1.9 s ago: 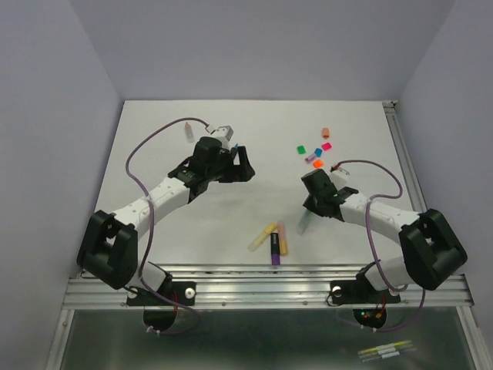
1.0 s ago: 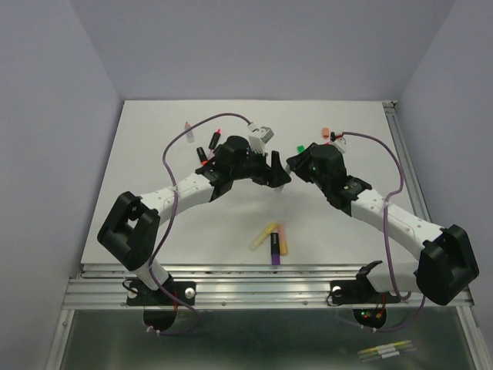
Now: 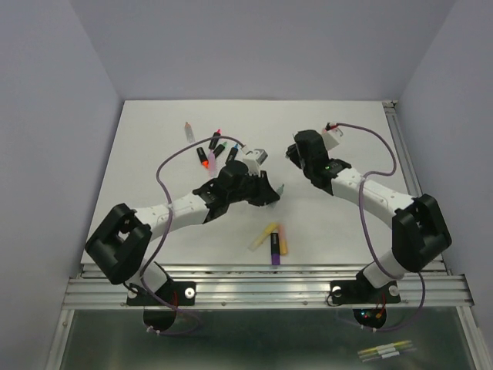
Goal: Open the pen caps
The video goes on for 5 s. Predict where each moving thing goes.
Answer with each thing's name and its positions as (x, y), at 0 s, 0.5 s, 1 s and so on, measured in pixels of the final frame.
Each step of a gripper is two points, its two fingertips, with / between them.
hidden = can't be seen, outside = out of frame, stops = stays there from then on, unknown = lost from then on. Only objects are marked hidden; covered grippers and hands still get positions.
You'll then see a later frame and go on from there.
pale green highlighter: (275, 196) (257, 196) (229, 172) hidden (215, 172) hidden hidden hidden hidden hidden hidden
pale orange highlighter: (282, 234) (282, 234) (282, 234) (282, 234) (282, 234) (282, 234) (282, 234) (281, 234) (275, 223) (264, 198) (252, 187)
pale orange cap: (283, 250) (283, 250) (283, 250) (283, 250) (283, 250) (283, 250) (283, 250) (283, 249) (278, 239) (266, 216) (254, 206)
robot's left gripper: (277, 196)/(278, 196) (259, 190)/(261, 191) (224, 169)/(227, 169) (217, 169)/(223, 168) (216, 165)/(234, 162) (222, 174)/(243, 172) (223, 176)/(244, 174) (223, 177)/(244, 175) (229, 178)/(248, 177) (243, 179)/(258, 181) (250, 175)/(259, 179)
robot's right gripper: (292, 146)/(296, 150) (312, 132)/(316, 136) (308, 153)/(313, 156) (304, 161)/(317, 167) (297, 159)/(318, 166) (279, 224)/(298, 223) (279, 242)/(292, 241) (280, 250)/(287, 250) (282, 246)/(286, 245) (260, 211)/(263, 211) (246, 201)/(247, 200)

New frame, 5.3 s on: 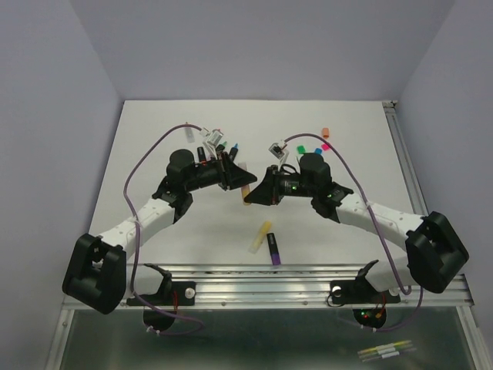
pale orange highlighter: (244, 179) (230, 139) (210, 145) (198, 161) (192, 167) (177, 174) (169, 178) (170, 176) (176, 174) stops
pale orange cap: (246, 199) (237, 209) (263, 196) (291, 185) (298, 179) (302, 175) hidden (302, 175) stops
robot's left gripper: (255, 176)/(257, 177) (240, 133)/(242, 132) (212, 122)/(215, 120) (198, 158)/(202, 156) (195, 160)/(202, 159) (193, 156)/(215, 153) (184, 151)/(207, 144) (175, 159)/(198, 149) (177, 160)/(200, 151) (182, 159)/(204, 150) (198, 152)/(219, 146)
robot's right gripper: (244, 199)/(245, 198) (235, 213)/(236, 212) (251, 210)/(253, 210) (290, 182)/(294, 183) (298, 173)/(303, 174) (290, 166)/(312, 169) (276, 199)/(298, 196) (264, 249)/(287, 239) (272, 260)/(288, 254) (276, 257)/(283, 254) (285, 233)/(292, 231)

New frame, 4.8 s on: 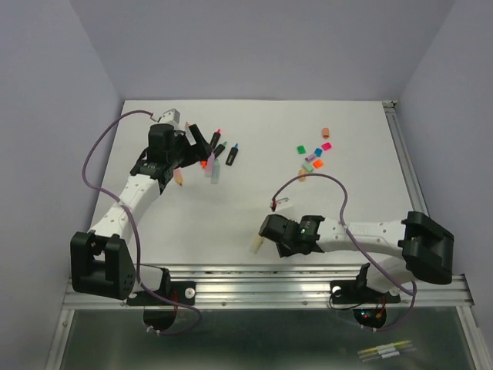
black highlighter with purple tip: hidden (271, 192) (252, 176) (248, 166) (227, 138) (209, 149) (195, 173) (194, 177) stops
robot's left gripper: (190, 156)/(212, 148) (224, 157)/(241, 154) (246, 168)/(259, 165) (254, 162)/(256, 161) (216, 110)/(219, 109) (205, 151)/(208, 149) (192, 169)/(199, 166) (187, 168)/(207, 160) (191, 162)/(212, 152) (197, 168)/(219, 159) (197, 168)/(218, 159)
robot's right gripper: (282, 247)/(290, 245) (270, 204)/(277, 202) (252, 185)/(259, 183) (248, 181)/(255, 179) (251, 237)/(257, 234) (285, 195)/(292, 194) (296, 189)/(303, 189) (289, 186)/(310, 188) (264, 202)/(289, 206) (261, 222)/(279, 225) (261, 226)/(272, 228)

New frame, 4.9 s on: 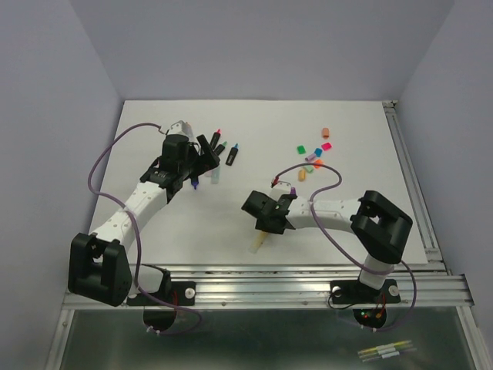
pale yellow highlighter: (258, 241) (263, 241) (270, 199) (266, 190) (262, 186) (252, 183) (243, 179) (234, 176) (228, 178) (230, 183) (230, 183)
yellow cap: hidden hidden hidden (270, 177) (266, 173) (253, 169) hidden hidden hidden (307, 188) (307, 188)
robot's left gripper: (197, 168)/(218, 159) (198, 168)/(220, 160) (228, 174)/(245, 174) (261, 184)/(273, 189) (270, 186)/(271, 186) (258, 184)/(260, 184) (268, 205)/(271, 206) (239, 181)/(242, 180) (227, 184)/(231, 182) (221, 179)/(240, 174) (174, 140)/(197, 127)
robot's right gripper: (263, 224)/(273, 227) (264, 225)/(270, 226) (272, 182)/(278, 184) (268, 170)/(274, 173) (264, 165)/(270, 167) (254, 160)/(259, 163) (302, 129)/(307, 132) (305, 161)/(311, 164) (303, 181)/(309, 183) (299, 179)/(318, 186) (328, 149)/(352, 164)

